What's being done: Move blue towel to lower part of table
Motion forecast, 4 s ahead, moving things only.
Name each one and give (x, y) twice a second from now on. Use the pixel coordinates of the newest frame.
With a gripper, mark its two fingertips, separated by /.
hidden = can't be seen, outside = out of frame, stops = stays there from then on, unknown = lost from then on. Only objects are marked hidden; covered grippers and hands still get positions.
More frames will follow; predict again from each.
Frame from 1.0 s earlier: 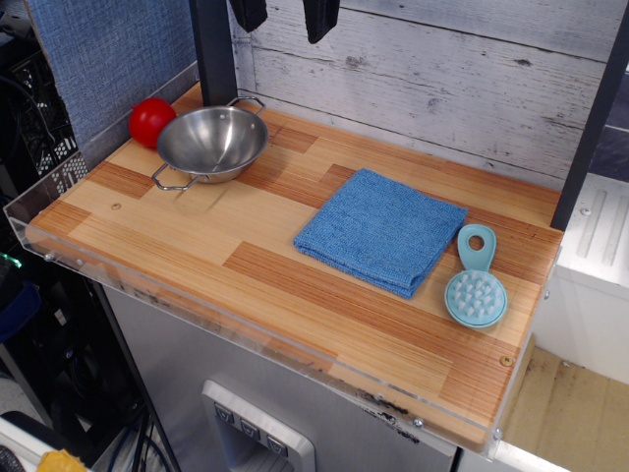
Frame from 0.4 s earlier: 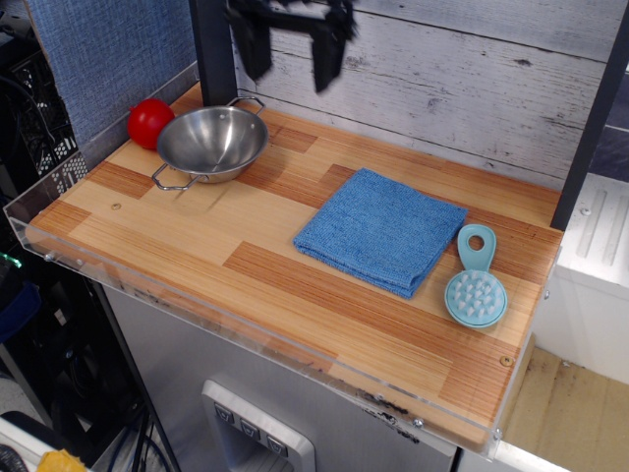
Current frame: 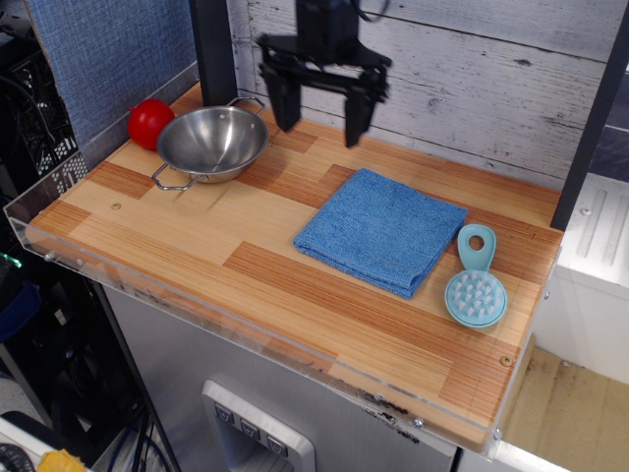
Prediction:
blue folded towel: (381, 231) (381, 231) (381, 231) (365, 246) (339, 268) (311, 290) (300, 292) stops
black gripper: (287, 131)/(352, 146) (326, 194)/(389, 215) (339, 217)/(397, 241) (324, 228)/(380, 254) (297, 247)/(353, 274) (279, 235)/(338, 260) (284, 189)/(347, 206) (305, 120)/(372, 136) (276, 61)/(347, 78)

